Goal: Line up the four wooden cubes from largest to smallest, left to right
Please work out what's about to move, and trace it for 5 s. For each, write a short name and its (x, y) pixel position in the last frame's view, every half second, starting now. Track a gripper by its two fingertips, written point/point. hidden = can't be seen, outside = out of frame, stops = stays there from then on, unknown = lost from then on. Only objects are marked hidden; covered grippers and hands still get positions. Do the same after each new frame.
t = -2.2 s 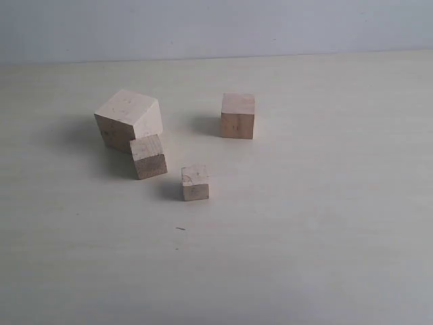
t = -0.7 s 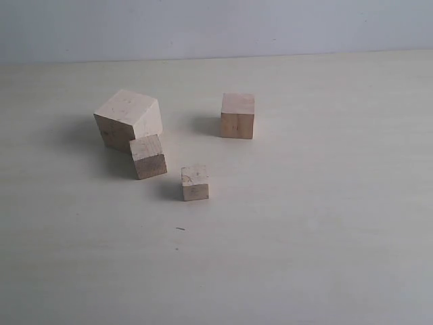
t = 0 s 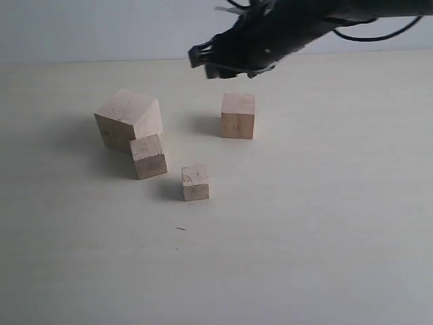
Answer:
largest wooden cube: (129, 122) (129, 122) (129, 122) (112, 94) (81, 144) (88, 204) stops
second-largest wooden cube: (238, 116) (238, 116) (238, 116) (238, 116) (238, 116) (238, 116) (238, 116) (238, 116) (237, 115) (234, 112) (221, 118)
robot's right gripper: (203, 73)/(231, 69) (112, 101)/(163, 79) (115, 141)/(151, 107) (104, 103)/(135, 73) (78, 159)/(101, 120) (89, 227)/(107, 180) (89, 238)/(109, 184) (95, 125)/(125, 61) (226, 94)/(261, 51) (228, 134)/(253, 96) (232, 110)/(249, 84)

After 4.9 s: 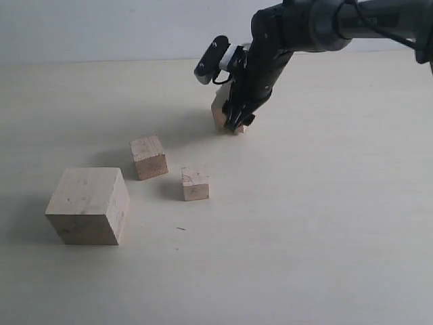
second-largest wooden cube: (231, 110) (184, 150) (146, 184) (140, 193) (135, 202) stops
second-smallest wooden cube: (148, 157) (148, 157) (148, 157) hidden hidden hidden (148, 157) (148, 157) (151, 156) (163, 138) (180, 108)
robot's right gripper: (234, 126)/(249, 99) (184, 88)/(204, 58) (152, 216)/(162, 176) (146, 232)/(156, 192) (141, 227)/(149, 187) (142, 234)/(152, 186) (104, 128)/(141, 65) (122, 128)/(177, 102) (125, 169)/(175, 143) (148, 110)/(177, 90) (184, 137)/(202, 101)

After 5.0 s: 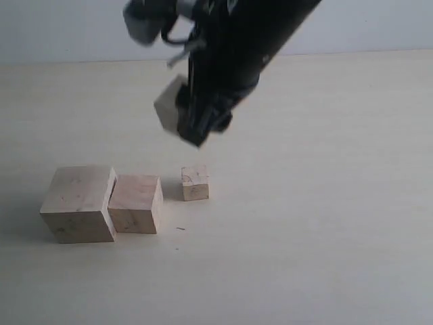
largest wooden cube: (80, 204) (80, 204) (75, 202) (72, 201) (72, 201) (72, 201) (66, 202) stops
second-largest wooden cube: (136, 204) (135, 204) (130, 198) (127, 195) (127, 195) (127, 195) (121, 194) stops
second-smallest wooden cube: (180, 108) (172, 209) (169, 202) (167, 198) (166, 198) (166, 198) (160, 192) stops
smallest wooden cube: (195, 183) hidden hidden hidden hidden (194, 176) stops
robot's right gripper: (184, 137)/(202, 101) (181, 230)/(184, 195) (178, 225)/(175, 191) (180, 215)/(173, 182) (181, 219)/(171, 177) (169, 220)/(173, 170) (162, 204)/(163, 172) (159, 203)/(161, 172) (143, 165)/(160, 115) (189, 139)/(226, 108) (184, 178)/(219, 149)

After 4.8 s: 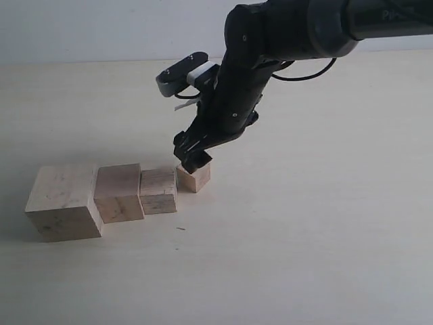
smallest wooden cube: (194, 173) (194, 173) (206, 139) (199, 158) (191, 177) (184, 191) stops
robot's right gripper: (188, 167)/(225, 137) (188, 188)/(221, 158) (209, 161)/(223, 141) (214, 196)/(218, 173) (204, 215)/(206, 193) (195, 210)/(194, 186) (194, 210)/(193, 186) (195, 197)/(199, 156) (310, 30)/(312, 29) (417, 183)/(419, 182) outside

